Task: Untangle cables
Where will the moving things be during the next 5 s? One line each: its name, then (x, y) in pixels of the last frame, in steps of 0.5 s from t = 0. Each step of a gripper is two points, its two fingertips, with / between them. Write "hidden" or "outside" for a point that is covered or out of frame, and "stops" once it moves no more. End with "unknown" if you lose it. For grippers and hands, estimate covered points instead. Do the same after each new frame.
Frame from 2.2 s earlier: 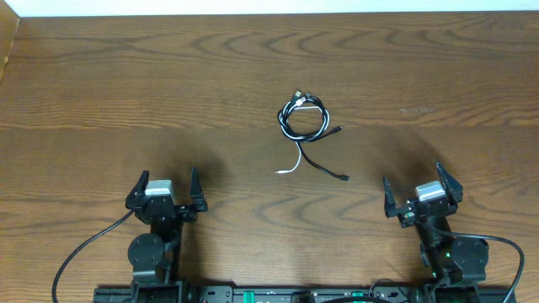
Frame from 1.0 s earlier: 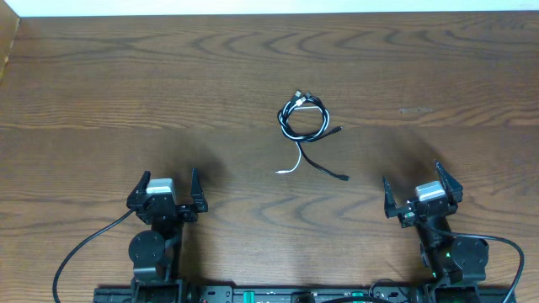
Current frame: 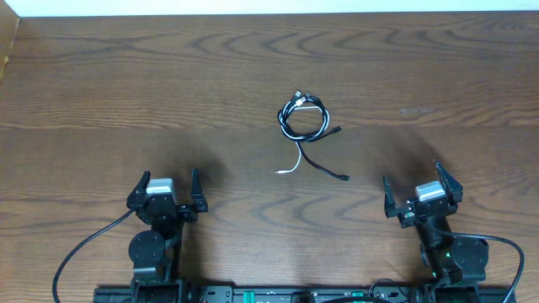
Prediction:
long black cable: (308, 129) (308, 129) (308, 129) (308, 129) (308, 129) (308, 129) (308, 129) (313, 125) (325, 110) (328, 100) (322, 99)
white cable: (302, 125) (302, 125) (302, 125) (302, 125) (302, 125) (302, 125) (302, 125) (305, 123) (320, 108) (325, 99) (318, 100)
short black cable: (307, 120) (307, 120) (307, 120) (307, 120) (307, 120) (307, 120) (307, 120) (310, 116) (324, 102) (328, 94) (323, 95)
robot's left gripper: (151, 173)/(195, 171) (151, 174)/(195, 172) (163, 143)/(207, 147) (233, 92)/(274, 101) (273, 111)/(300, 112) (269, 115)/(285, 111) (276, 111)/(291, 109) (285, 113)/(287, 113) (295, 79)/(296, 79) (313, 87)/(315, 87) (322, 88)/(323, 88)
robot's right gripper: (384, 177)/(431, 162) (383, 177)/(430, 163) (377, 163)/(421, 144) (371, 113)/(411, 100) (368, 108)/(401, 98) (368, 112)/(398, 103) (367, 112)/(397, 104) (367, 114)/(397, 105) (367, 107)/(397, 99) (357, 86)/(362, 85) (334, 79)/(334, 79)

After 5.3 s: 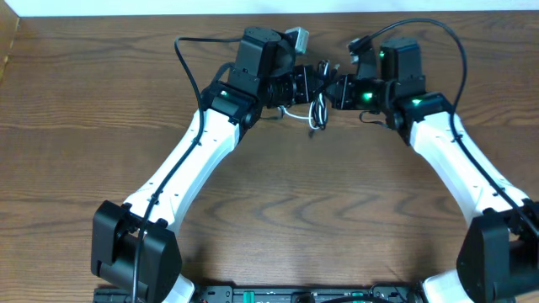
long black cable: (318, 98) (312, 96) (305, 95) (297, 100) (289, 105) (284, 108) (296, 111) (309, 114) (306, 112) (303, 108) (318, 103)
white cable: (314, 101) (308, 99) (302, 96) (295, 101) (287, 103) (284, 107) (296, 111) (308, 115) (306, 114) (304, 112) (320, 103)
short black cable: (320, 96) (314, 96) (307, 96) (298, 102) (290, 107) (285, 110) (297, 113) (309, 116) (306, 116) (304, 113) (321, 105)
robot's left gripper: (328, 80)/(329, 80) (318, 59)/(319, 59) (297, 52)/(298, 51) (284, 64)/(284, 63) (283, 65)/(284, 64) (294, 72)/(295, 71) (317, 81)/(318, 81) (318, 94)/(319, 94) stops
robot's right gripper: (319, 88)/(319, 88) (330, 71)/(336, 72) (334, 85)/(344, 88) (326, 106)/(337, 109) (308, 99)/(319, 103) (304, 93)/(315, 92) (322, 90)/(334, 90) (331, 90)/(342, 87) (329, 86)/(338, 82) (308, 72)/(321, 67) (318, 53)/(319, 53)

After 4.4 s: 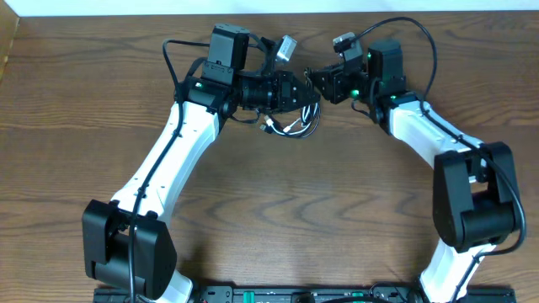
long black cable: (300, 109) (315, 104) (314, 110) (290, 132) (280, 146) (280, 146) (282, 147) (279, 143) (293, 131) (298, 127) (301, 114)
white cable: (301, 114) (316, 105) (321, 106) (311, 121) (310, 122) (310, 122) (313, 123) (307, 122) (321, 115) (326, 110) (338, 109)
short black cable: (301, 114) (317, 107) (321, 108) (309, 121) (308, 125) (308, 125) (312, 125) (304, 121) (320, 115) (326, 116) (336, 116)
robot's left gripper: (318, 97)/(319, 97) (319, 97)/(320, 97) (298, 107)/(299, 107) (255, 113)/(259, 112) (258, 102)/(274, 97) (281, 117)/(290, 113) (287, 121)/(289, 120) (296, 107)/(298, 107) (320, 72)/(321, 72) (323, 76)/(324, 76) (288, 64)/(289, 64)
robot's right gripper: (311, 76)/(322, 70) (309, 54)/(312, 53) (393, 86)/(393, 86) (422, 100)/(422, 100) (404, 94)/(416, 96) (403, 96)/(416, 98) (402, 97)/(416, 99) (376, 89)/(393, 89) (335, 97)/(350, 92) (337, 107)/(337, 107) (374, 116)/(374, 116)

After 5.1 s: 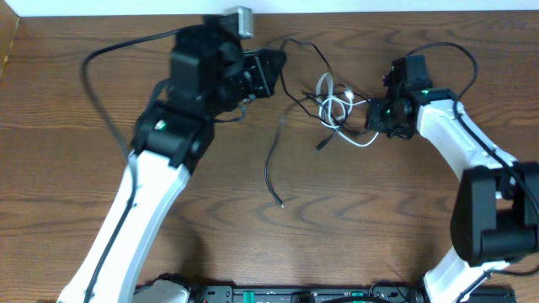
long black cable: (302, 111) (283, 109) (241, 92) (215, 82) (251, 100) (272, 112) (268, 113) (258, 103) (218, 94) (210, 82) (204, 87)
white cable: (340, 109) (333, 119) (334, 116) (330, 111) (329, 126) (325, 136) (315, 138) (314, 141) (332, 143) (335, 143) (323, 142)
short black cable: (339, 116) (335, 125) (335, 128) (335, 129) (335, 137) (331, 143) (322, 148) (315, 152) (315, 146) (313, 144) (306, 145)
robot's left gripper: (282, 55)/(284, 55) (231, 37)/(233, 37) (139, 23)/(141, 22) (105, 20)/(106, 19) (214, 68)/(215, 68) (244, 53)/(245, 53) (243, 53)/(244, 53) (231, 48)/(233, 47) (141, 34)/(143, 33) (137, 22)/(139, 21) (142, 22)/(144, 21)
robot's right gripper: (374, 122)/(374, 122) (377, 129)/(377, 129) (395, 131)/(395, 131) (400, 131)/(400, 131) (374, 130)/(398, 130) (315, 103)/(338, 83) (275, 125)/(287, 113) (277, 140)/(277, 140) (322, 132)/(322, 132) (346, 128)/(355, 131) (317, 107)/(334, 101)

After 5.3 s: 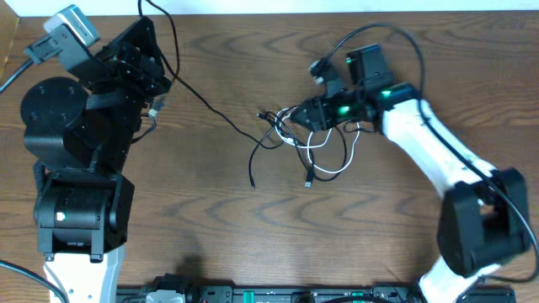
long black cable: (200, 89) (197, 83) (172, 102) (168, 139) (205, 133) (211, 122) (214, 124) (217, 129) (236, 144) (299, 90) (406, 36)
white cable: (317, 141) (328, 129) (344, 117) stops
short black cable: (302, 146) (319, 132) (340, 120) (344, 124) stops
robot's left gripper: (146, 22)/(148, 22) (155, 37)/(156, 36) (110, 38)/(111, 37) (155, 54)/(156, 53) (194, 33)/(195, 32) (193, 27)/(194, 26) (194, 27)/(195, 26) (196, 32)/(197, 31) (193, 46)/(205, 36) (202, 73)/(221, 58) (209, 97)/(229, 86)
robot's right gripper: (291, 118)/(306, 111) (296, 133)/(296, 133) (368, 106)/(368, 106) (349, 114)/(368, 116) (326, 88)/(341, 79) (232, 119)/(240, 99) (223, 152)/(217, 131) (210, 163)/(207, 149) (226, 120)/(226, 120) (283, 54)/(283, 54) outside

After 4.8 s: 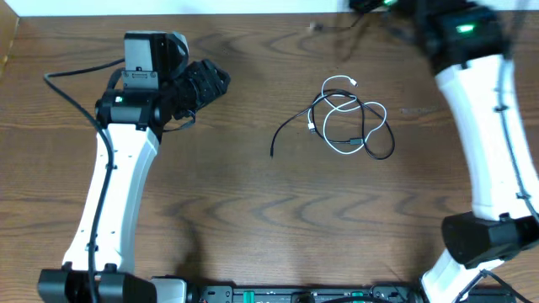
long black cable: (349, 27) (490, 51) (527, 49) hidden hidden hidden hidden hidden (523, 40) stops
white cable: (345, 117) (345, 117) (345, 117) (345, 117) (345, 117) (345, 117) (345, 117) (344, 115) (327, 102) (284, 86) (259, 111)
short black cable: (341, 125) (341, 125) (341, 125) (341, 125) (341, 125) (341, 125) (341, 125) (341, 126) (340, 131) (331, 144) (331, 144)
robot's left gripper: (208, 90)/(228, 78) (220, 102)/(241, 92) (253, 112)/(278, 108) (253, 107)/(277, 104) (253, 108)/(277, 105) (288, 112)/(311, 111) (323, 108)/(345, 113) (333, 120)/(334, 121) (336, 75)/(337, 76) (306, 31)/(308, 31) (298, 32)/(300, 32)
robot's right gripper: outside outside outside (537, 27)/outside (472, 26)/(502, 50) (393, 59)/(422, 71) (393, 66)/(425, 79) (390, 70)/(422, 83) (368, 77)/(399, 85) (358, 79)/(388, 83) (340, 84)/(351, 80)

